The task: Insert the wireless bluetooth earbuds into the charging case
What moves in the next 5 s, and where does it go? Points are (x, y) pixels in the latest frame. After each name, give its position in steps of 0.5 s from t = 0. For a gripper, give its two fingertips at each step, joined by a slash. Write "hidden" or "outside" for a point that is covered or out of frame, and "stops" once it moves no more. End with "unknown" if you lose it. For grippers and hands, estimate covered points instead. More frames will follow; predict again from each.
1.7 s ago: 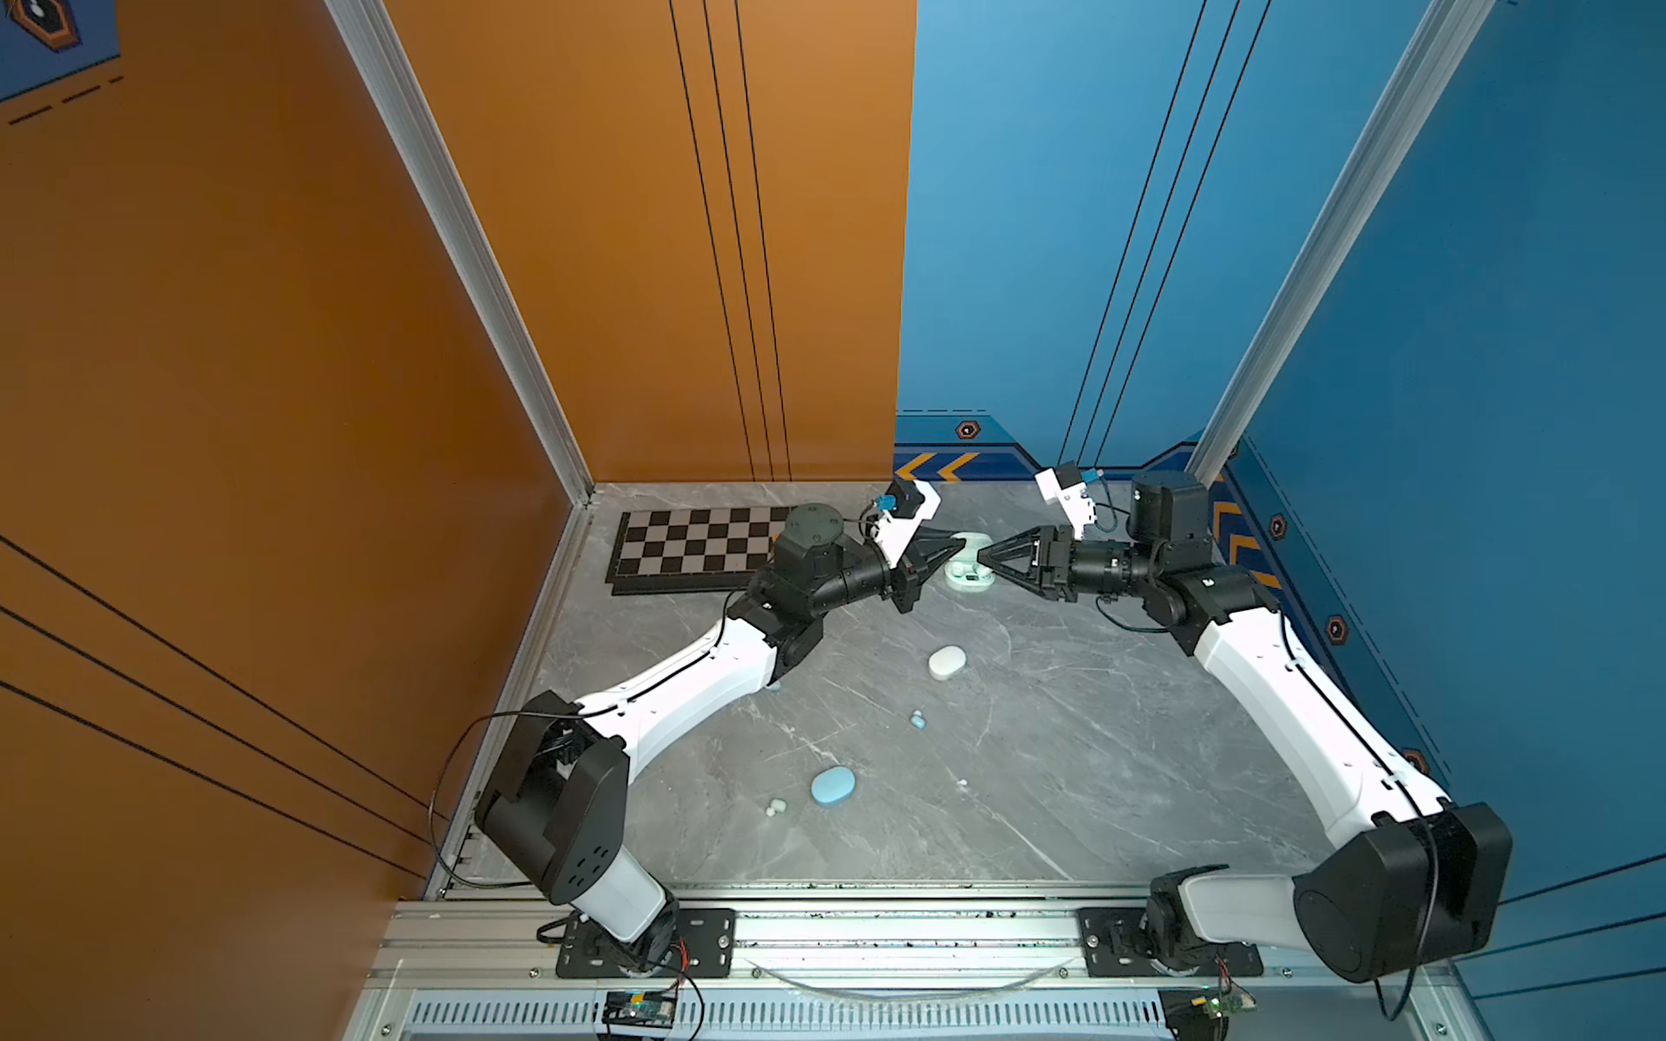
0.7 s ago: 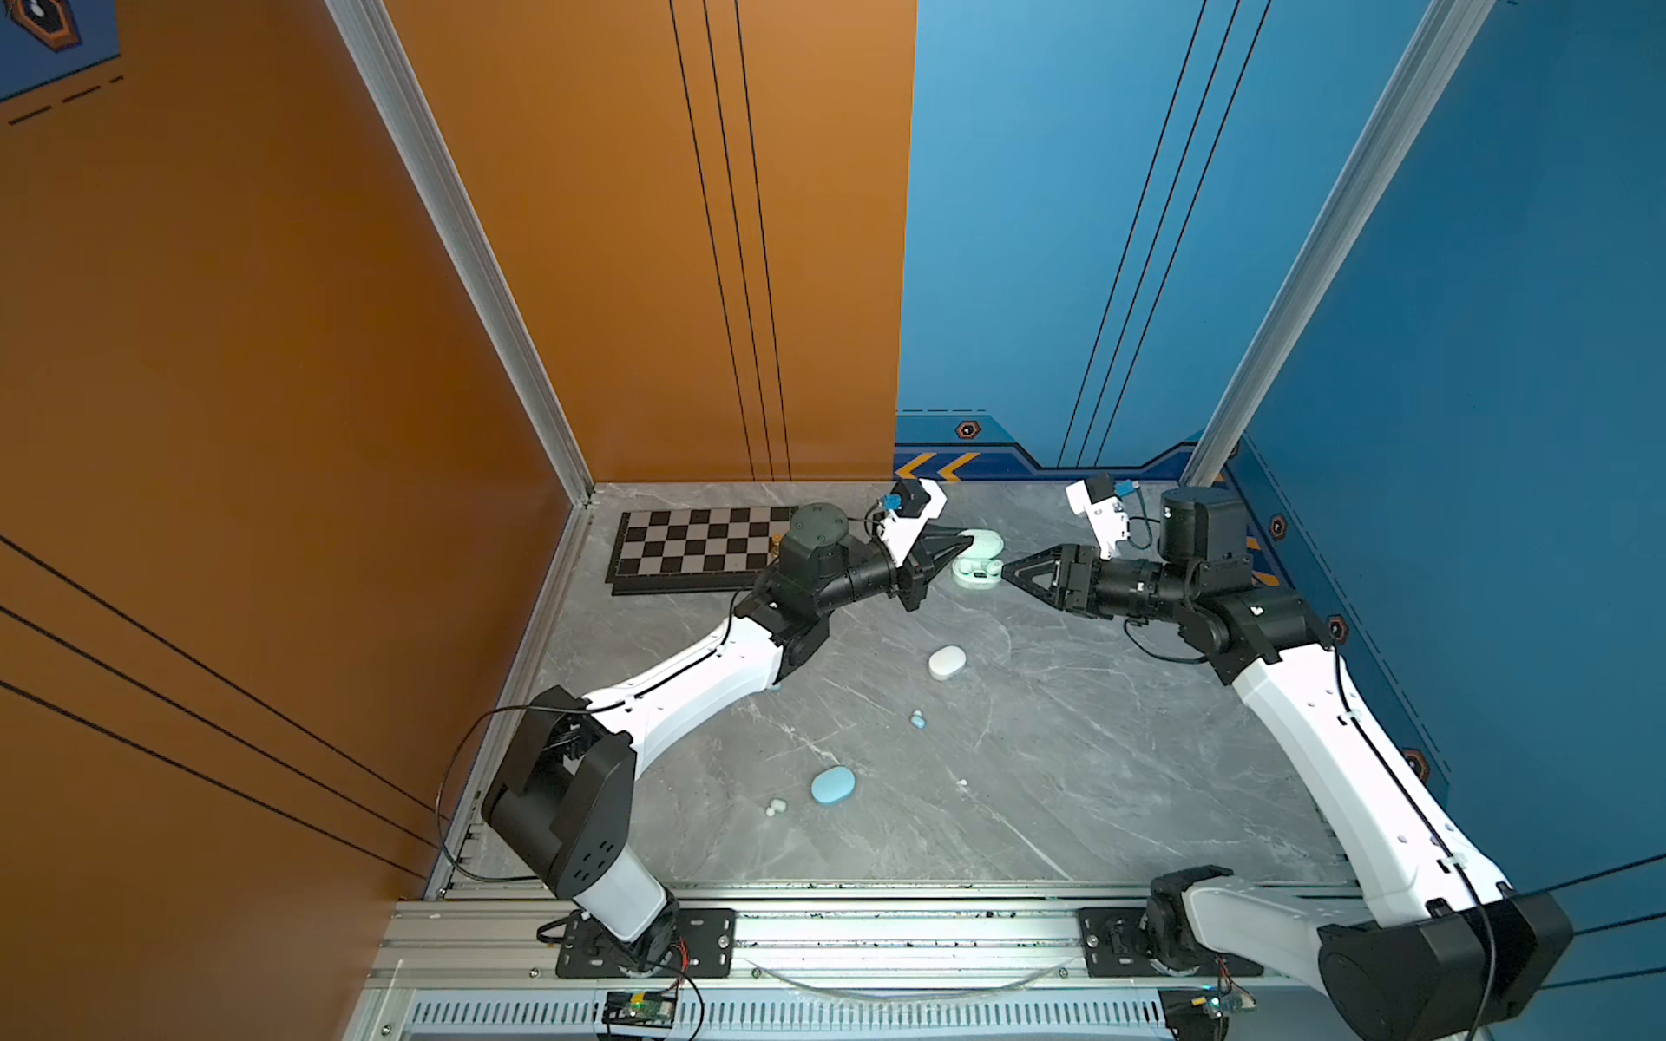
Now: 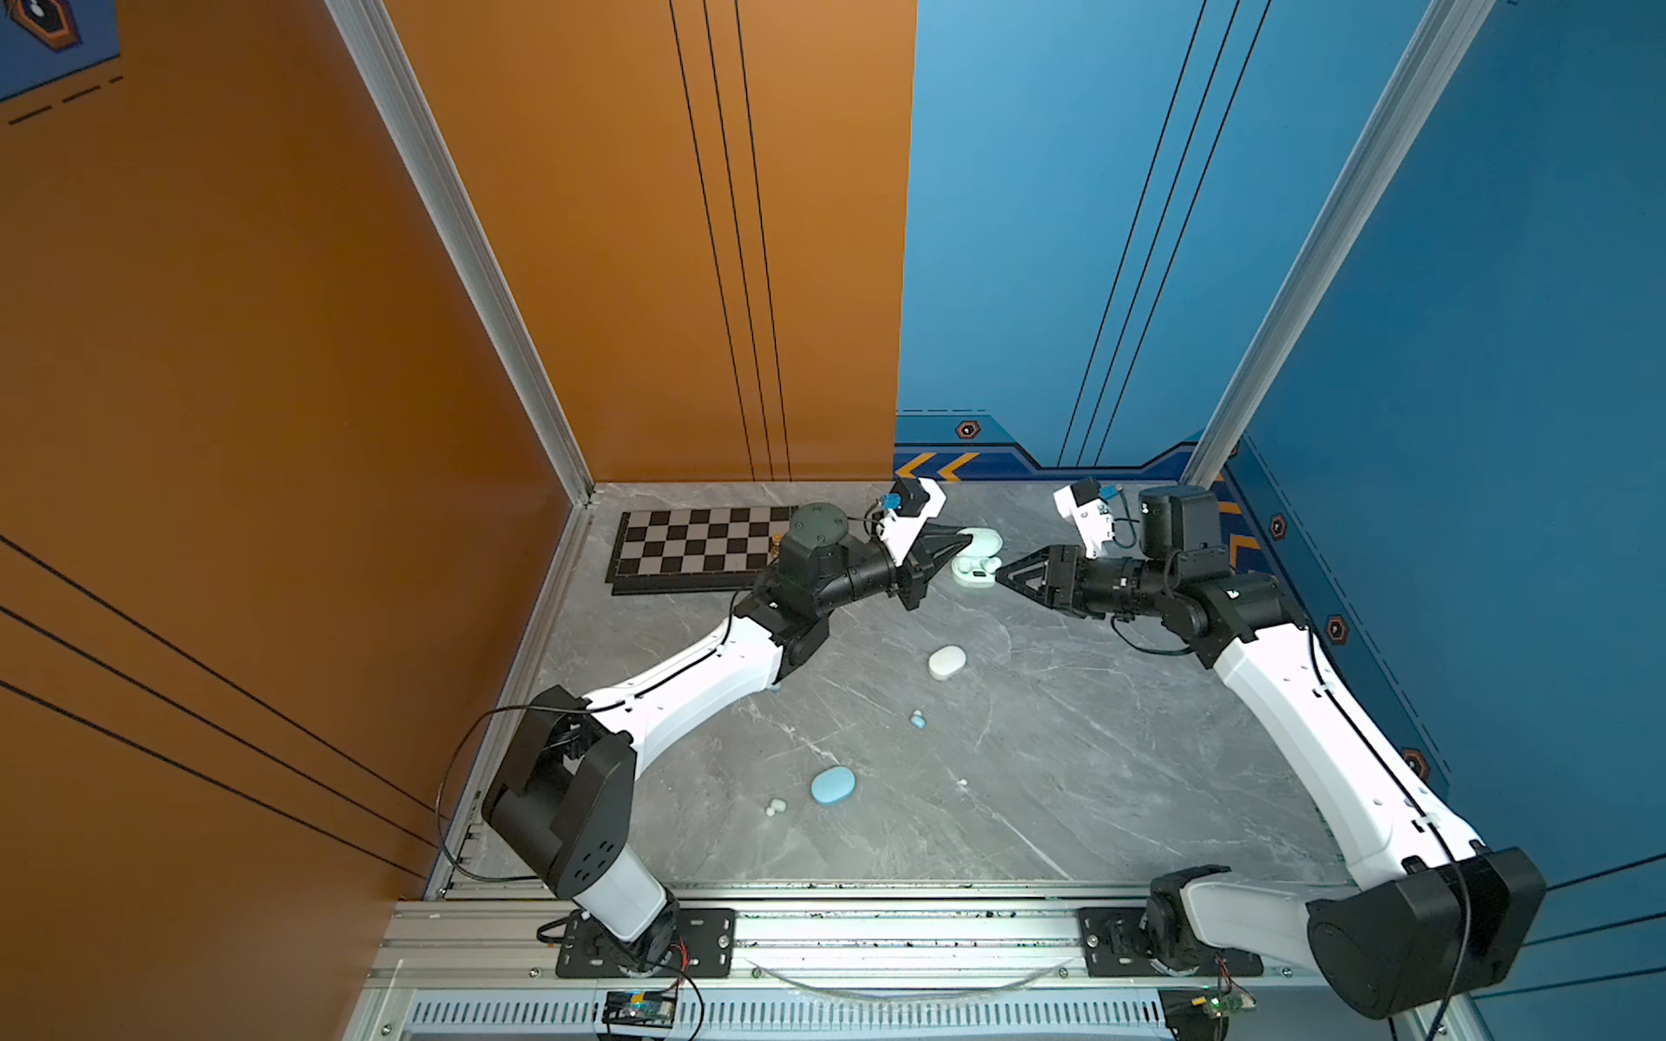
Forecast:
mint green charging case: (976, 557) (977, 557) (978, 557) (977, 557) (976, 557) (976, 557) (976, 555) (975, 553) (983, 573) (1005, 626) (1028, 679)
mint green earbud: (987, 567) (987, 567) (987, 567) (987, 567) (987, 567) (987, 567) (987, 567) (985, 566) (993, 586) (1014, 639) (1036, 692)
robot's left gripper: (967, 533)/(970, 537) (968, 532)/(970, 537) (967, 532)/(970, 537) (967, 532)/(970, 537) (967, 532)/(970, 537) (967, 532)/(970, 537) (966, 531)/(969, 535) (963, 527)/(966, 531) (963, 527)/(966, 531) (1017, 604)/(1019, 609) (1024, 652)/(1027, 656)
robot's right gripper: (998, 575)/(1013, 582) (1000, 566)/(1016, 573) (1005, 559)/(1023, 566) (1001, 556)/(1020, 562) (998, 553)/(1016, 560) (992, 551)/(1012, 558) (989, 552)/(1011, 558) (1007, 533)/(1032, 542) (1013, 530)/(1038, 542) (1086, 579)/(1107, 605) (1084, 598)/(1106, 622)

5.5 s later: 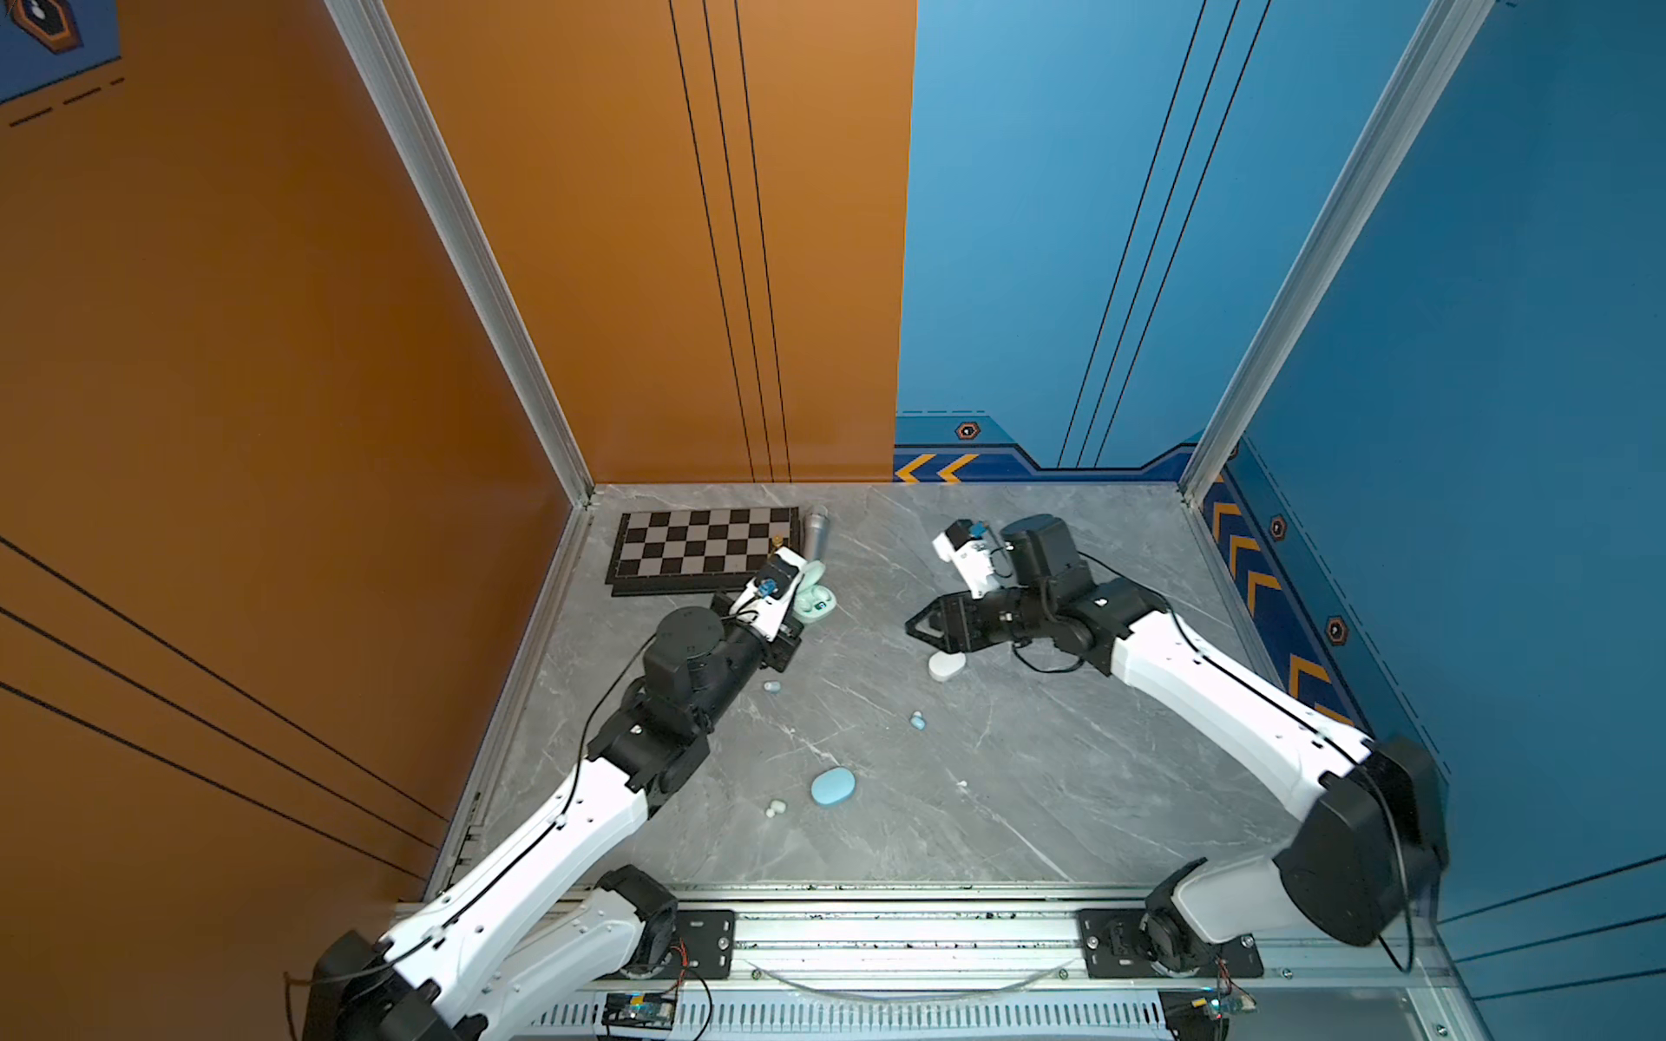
mint green charging case: (812, 596) (700, 653) (692, 669) (693, 670) (713, 658) (788, 623) (848, 602) (858, 593) (864, 599) (864, 625) (864, 651)
mint green earbud: (776, 807) (776, 807) hidden hidden (781, 796) hidden hidden hidden (981, 763) stops
mint green earbud: (823, 604) (711, 658) (705, 677) (706, 678) (726, 667) (801, 633) (861, 615) (871, 606) (877, 612) (877, 638) (877, 664)
robot's left gripper: (796, 572)/(801, 575) (677, 629)/(683, 631) (672, 654)/(678, 656) (668, 654)/(674, 656) (685, 645)/(691, 647) (776, 605)/(781, 608) (841, 578)/(845, 581) (851, 570)/(855, 573) (850, 569)/(854, 572) (841, 569)/(845, 573) (853, 628)/(856, 632)
robot's right gripper: (907, 628)/(929, 622) (787, 789)/(791, 758) (775, 822)/(775, 791) (780, 806)/(780, 792) (801, 771)/(802, 763) (924, 740)/(927, 732) (980, 753)/(983, 744) (984, 775)/(991, 755) (996, 750)/(1008, 729) (996, 696)/(1024, 697) (991, 739)/(1017, 758)

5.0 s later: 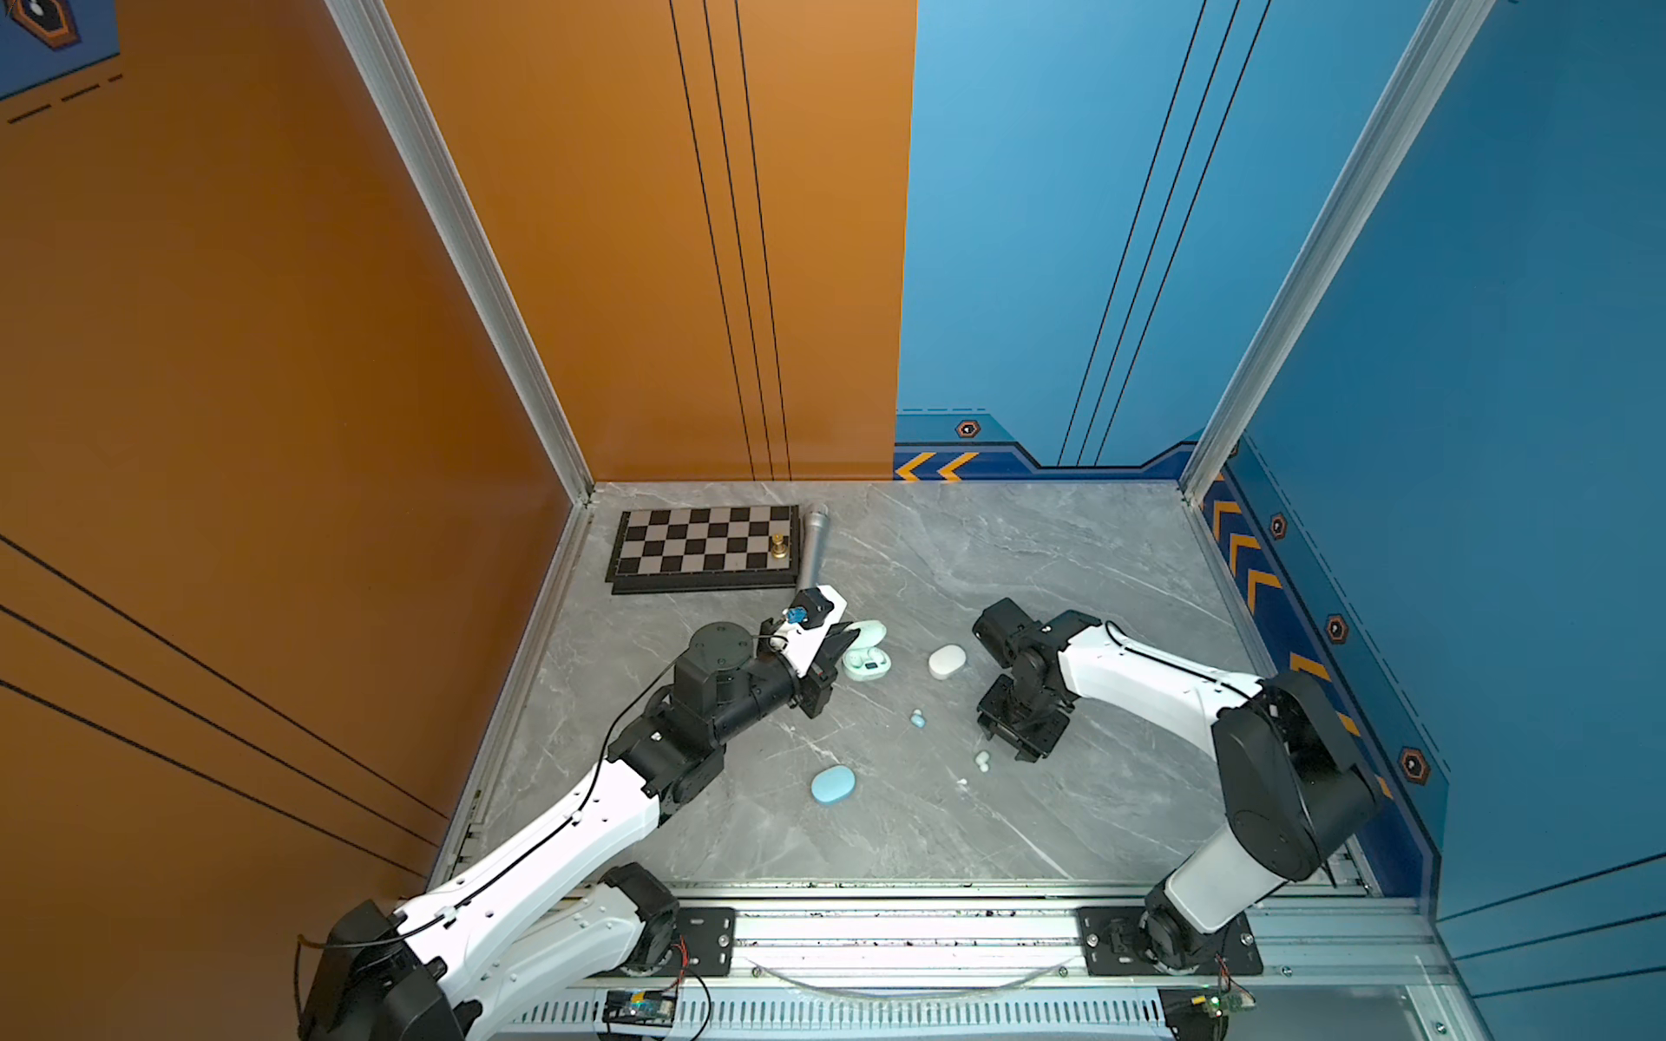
mint green charging case: (864, 651) (861, 664) (858, 674) (855, 680) (869, 669) (894, 649) (895, 632) (801, 629) (727, 640) (716, 676) (716, 683)
mint green earbud: (981, 763) (981, 763) (980, 762) (975, 761) (939, 778) (882, 809) (836, 833) hidden hidden hidden hidden
mint green earbud: (877, 664) (872, 677) (868, 687) (865, 693) (879, 683) (904, 662) (906, 644) (813, 639) (741, 648) (732, 687) (732, 694)
robot's left gripper: (853, 628)/(856, 632) (849, 643)/(853, 647) (846, 651)/(850, 655) (842, 659)/(846, 663) (846, 663)/(849, 667) (867, 655)/(871, 660) (900, 601)/(904, 605) (774, 572)/(780, 574) (699, 632)/(705, 634) (697, 663)/(703, 665) (696, 665)/(702, 667)
robot's right gripper: (991, 739)/(1017, 758) (971, 736)/(991, 755) (968, 745)/(986, 762) (971, 750)/(985, 760) (975, 750)/(982, 755) (976, 703)/(982, 706) (990, 654)/(1005, 659) (873, 770)/(888, 748) (795, 846)/(792, 810) (799, 890)/(779, 860) (790, 891)/(768, 870)

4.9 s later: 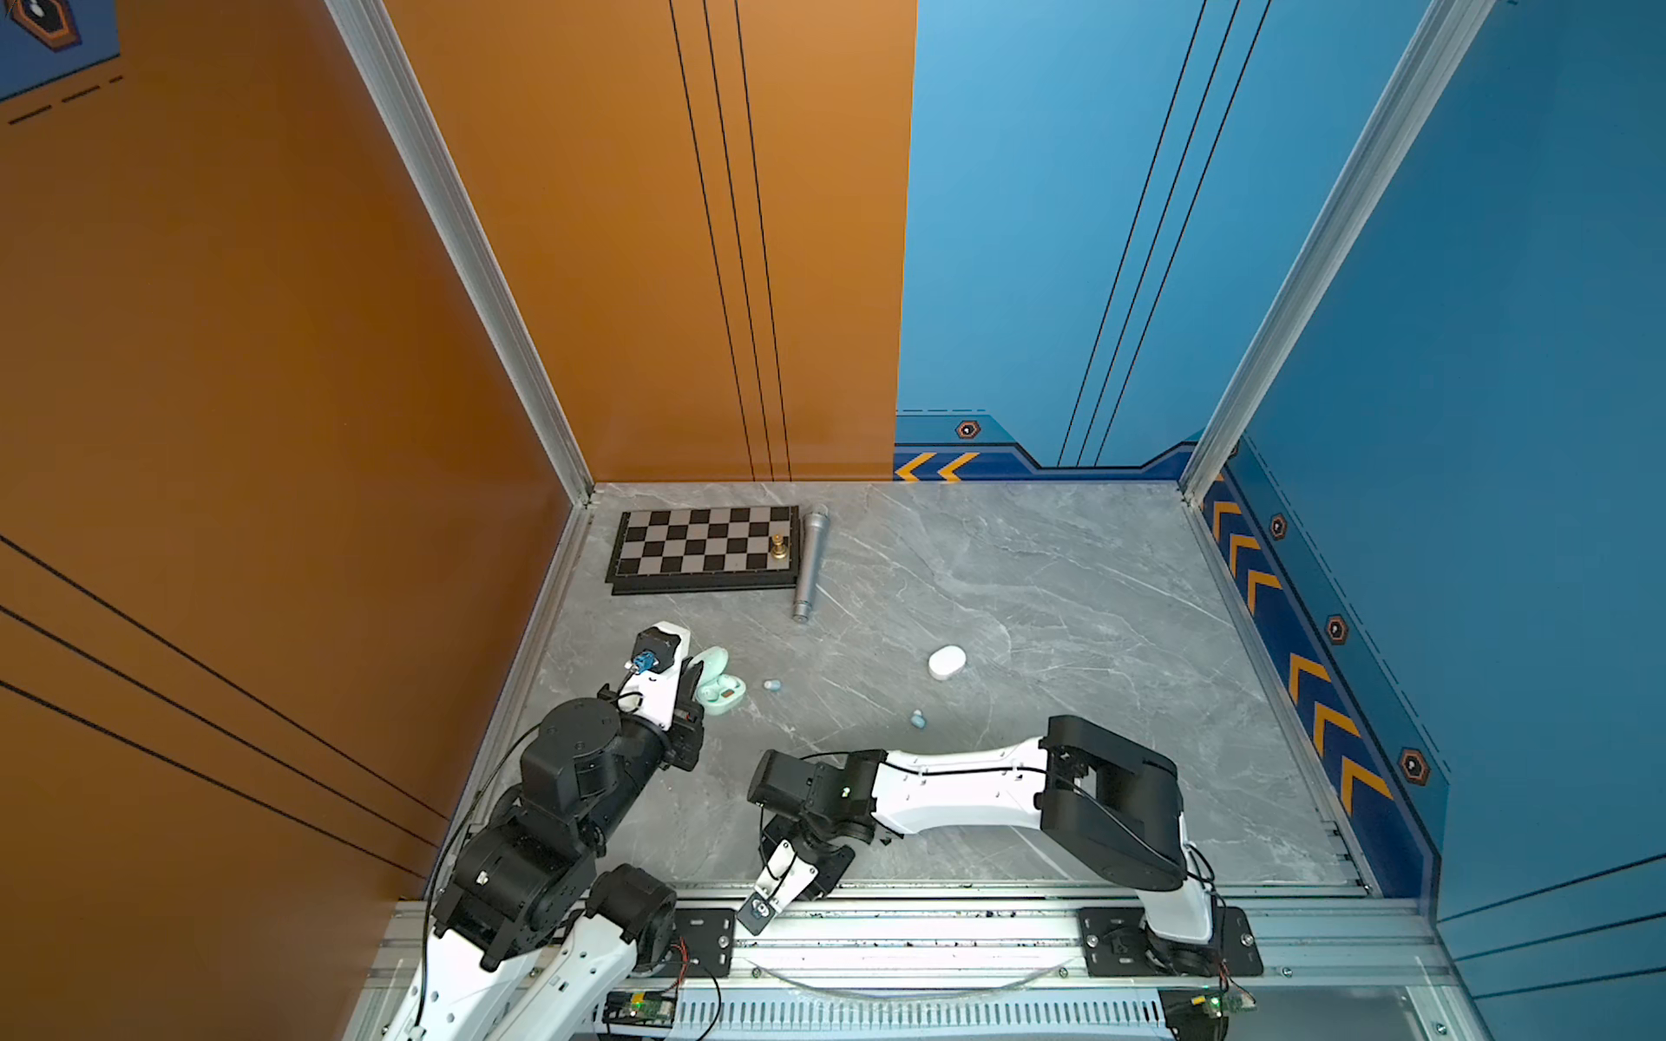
mint green charging case: (716, 682) (716, 687) (718, 690) (719, 690) (719, 690) (735, 675) (792, 637) (819, 614) (807, 614) stops
mint green earbud: (732, 692) (732, 698) (734, 700) (734, 700) (734, 700) (749, 686) (803, 650) (829, 627) (817, 625) stops
robot's left gripper: (696, 663)/(701, 665) (696, 671)/(702, 673) (697, 672)/(703, 675) (698, 672)/(704, 675) (697, 672)/(703, 674) (703, 659)/(709, 662) (775, 620)/(780, 623) (809, 588)/(814, 591) (781, 576)/(787, 579) (786, 602)/(791, 606) (790, 605)/(795, 608)
robot's right gripper: (792, 889)/(768, 866) (776, 890)/(759, 875) (767, 887)/(757, 878) (762, 884)/(758, 881) (772, 882)/(770, 880) (799, 788)/(798, 785) (880, 687)/(881, 685) (890, 666)/(903, 651) (891, 603)/(914, 597) (883, 685)/(908, 680) (887, 685)/(898, 684)

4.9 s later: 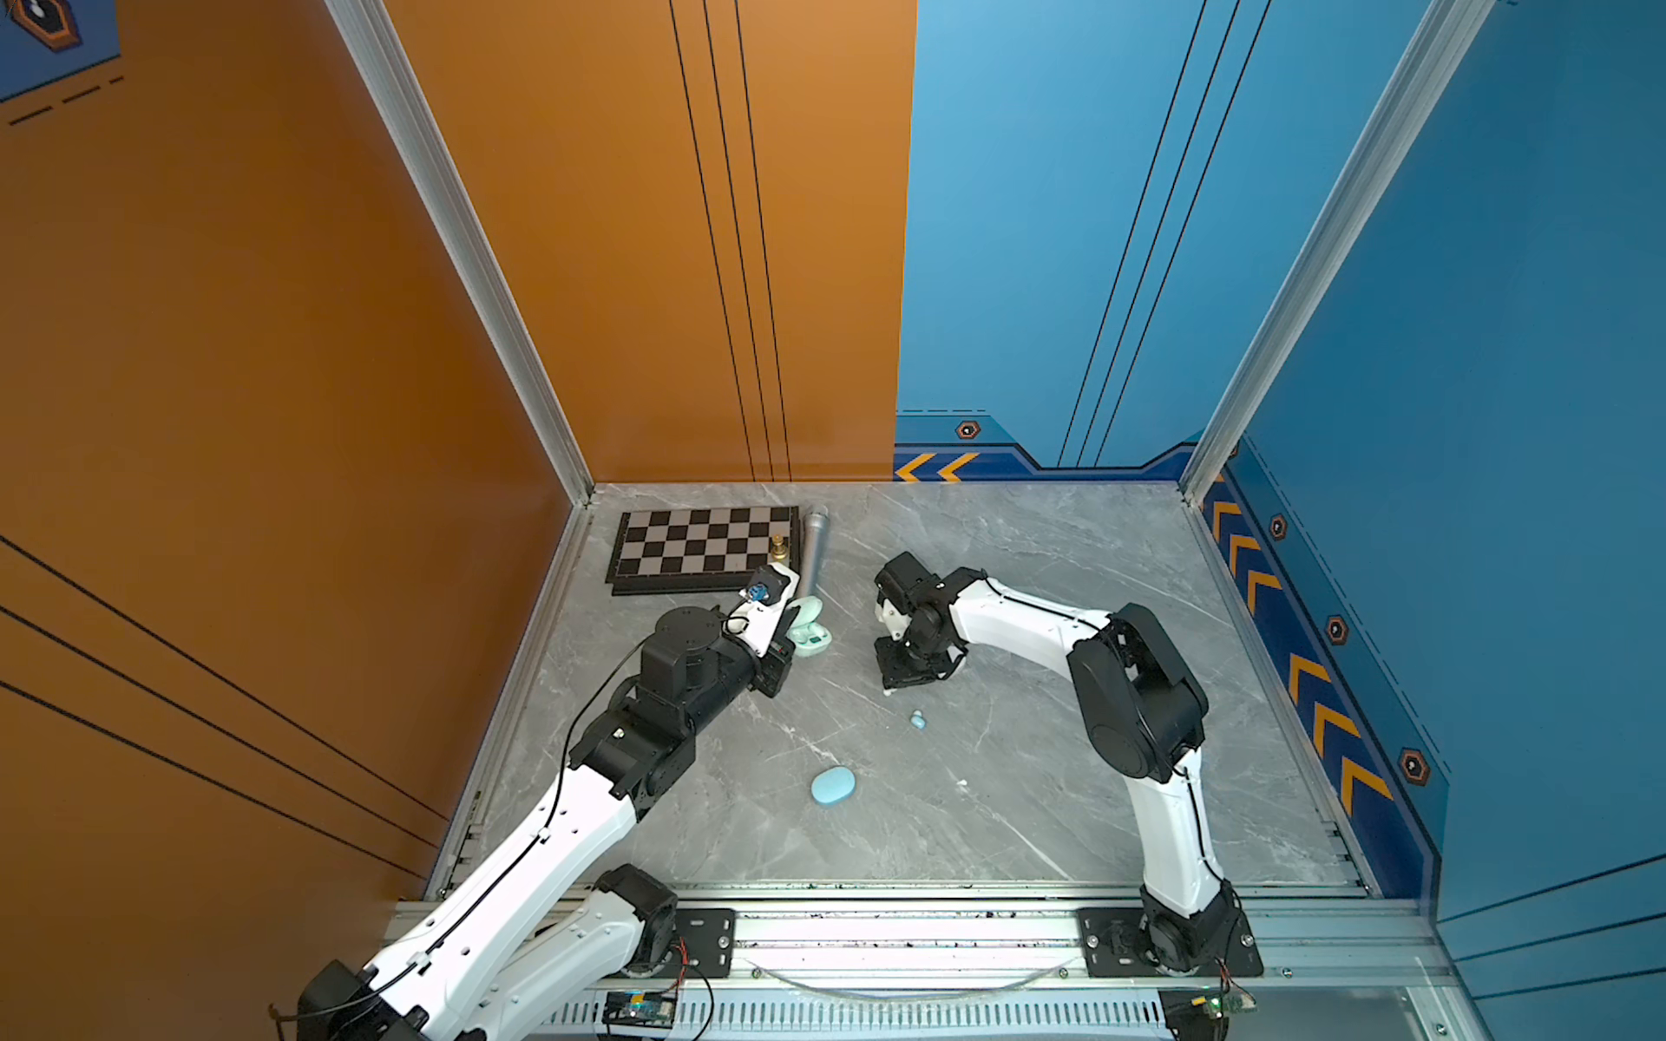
mint green charging case: (807, 625) (809, 632) (822, 630) (842, 622) (863, 613) (867, 609) (869, 609) (871, 609) (872, 607) (872, 606) (908, 630)
mint green earbud: (888, 687) (888, 683) hidden hidden hidden hidden hidden hidden hidden hidden (901, 643)
mint green earbud: (820, 638) (822, 643) (835, 640) (855, 632) (876, 624) (880, 622) (882, 622) (882, 622) (882, 622) (882, 619) (919, 643)
robot's left gripper: (790, 605)/(795, 608) (790, 609)/(794, 612) (809, 602)/(814, 605) (834, 591)/(839, 594) (855, 589)/(860, 593) (858, 583)/(862, 587) (858, 585)/(863, 588) (860, 585)/(864, 588) (860, 583)/(865, 587) (861, 582)/(865, 585) (899, 607)/(903, 611)
robot's right gripper: (886, 685)/(898, 683) (888, 683)/(895, 682) (894, 625)/(900, 625) (887, 606)/(893, 606) (865, 603)/(872, 603) (867, 609)/(874, 609) (867, 610)/(875, 610) (864, 611)/(875, 611) (866, 610)/(875, 610) (862, 606)/(879, 606) (987, 555)/(1006, 564)

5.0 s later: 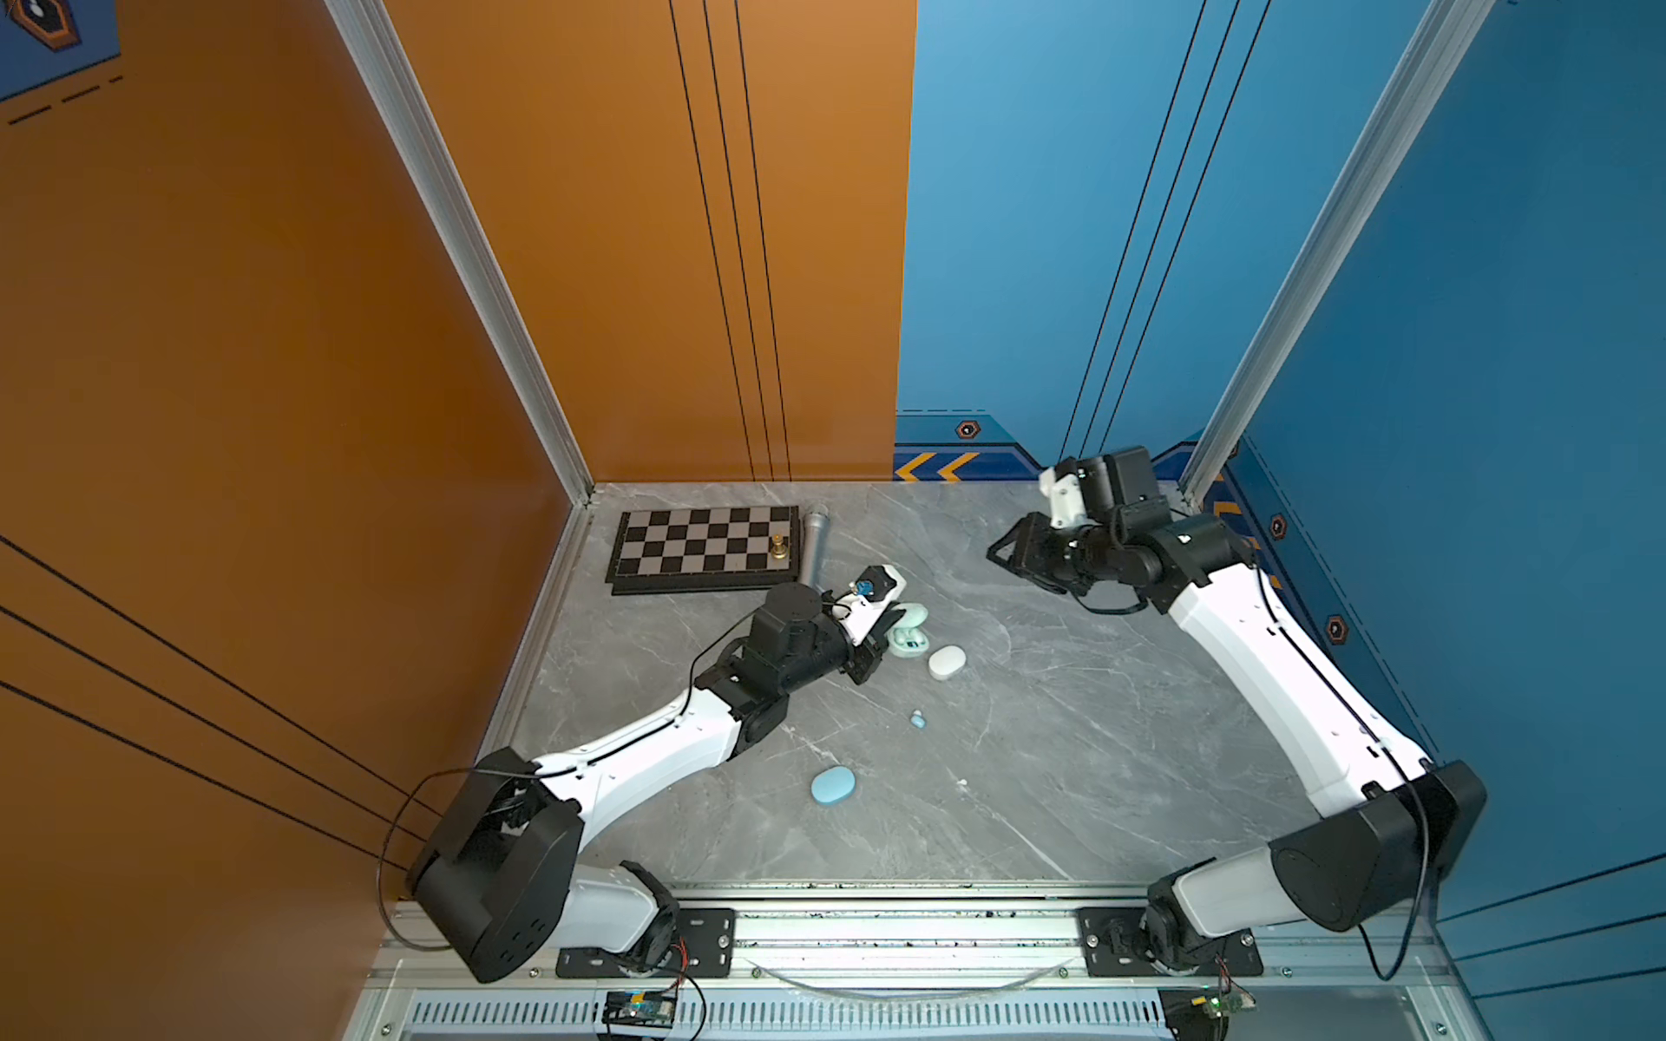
mint green charging case: (908, 630) (1018, 716) (1031, 726) (1030, 729) (1028, 729) (1026, 710) (1028, 708) (1028, 710) (1013, 729) stops
mint green earbud: (901, 643) (1010, 729) (1026, 737) (1025, 739) (1023, 739) hidden (1018, 716) (1018, 718) hidden hidden hidden
mint green earbud: (919, 643) (1026, 729) (1039, 737) (1041, 737) (1039, 737) hidden (1031, 723) (1031, 726) hidden hidden hidden
robot's left gripper: (899, 607)/(903, 611) (1018, 690)/(1020, 695) (1033, 701)/(1036, 706) (1008, 684)/(1026, 720) (889, 594)/(936, 659) (807, 589)/(860, 640) (811, 591)/(863, 641) (807, 595)/(860, 645) (803, 596)/(857, 645) (738, 586)/(807, 618) (674, 634)/(750, 658)
robot's right gripper: (987, 555)/(1006, 564) (1076, 638)/(1095, 654) (1069, 656)/(1088, 673) (1067, 662)/(1092, 679) (1030, 695)/(1067, 704) (1026, 716)/(1061, 724) (1053, 676)/(1088, 688) (1044, 693)/(1075, 700) (1021, 691)/(1051, 697) (900, 727)/(913, 703) (838, 769)/(845, 737)

